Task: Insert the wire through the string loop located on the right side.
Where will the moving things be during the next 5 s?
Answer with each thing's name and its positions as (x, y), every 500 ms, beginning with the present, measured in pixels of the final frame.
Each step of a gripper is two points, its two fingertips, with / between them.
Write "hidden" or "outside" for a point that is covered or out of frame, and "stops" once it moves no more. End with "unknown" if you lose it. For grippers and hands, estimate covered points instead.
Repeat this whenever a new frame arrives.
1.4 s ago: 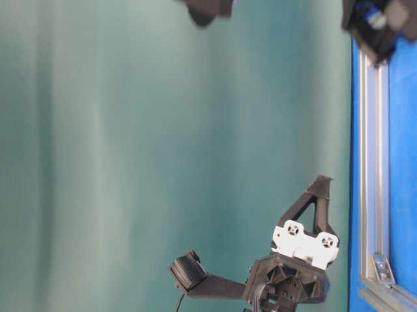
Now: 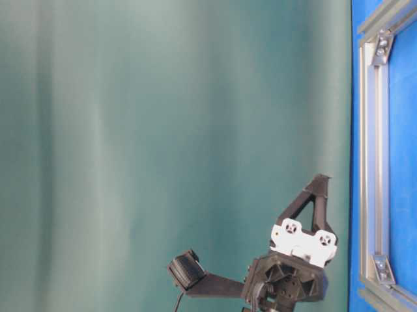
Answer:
left gripper: (325, 175)/(323, 175) (324, 175)/(321, 174) (323, 174)/(320, 173) (323, 174)/(320, 173) (323, 174)/(320, 173) (322, 173)/(319, 173) (321, 173)/(319, 172) (321, 172)/(319, 172) (321, 172)/(319, 172) (358, 177)/(355, 176) (402, 183)/(398, 181)

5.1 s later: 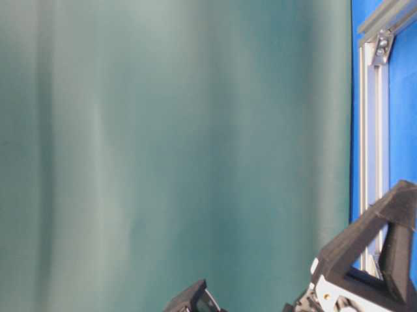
left gripper: (410, 184)/(407, 182) (402, 122)/(398, 120) (391, 35)/(387, 33) (394, 7)/(389, 4) outside outside outside outside outside outside outside

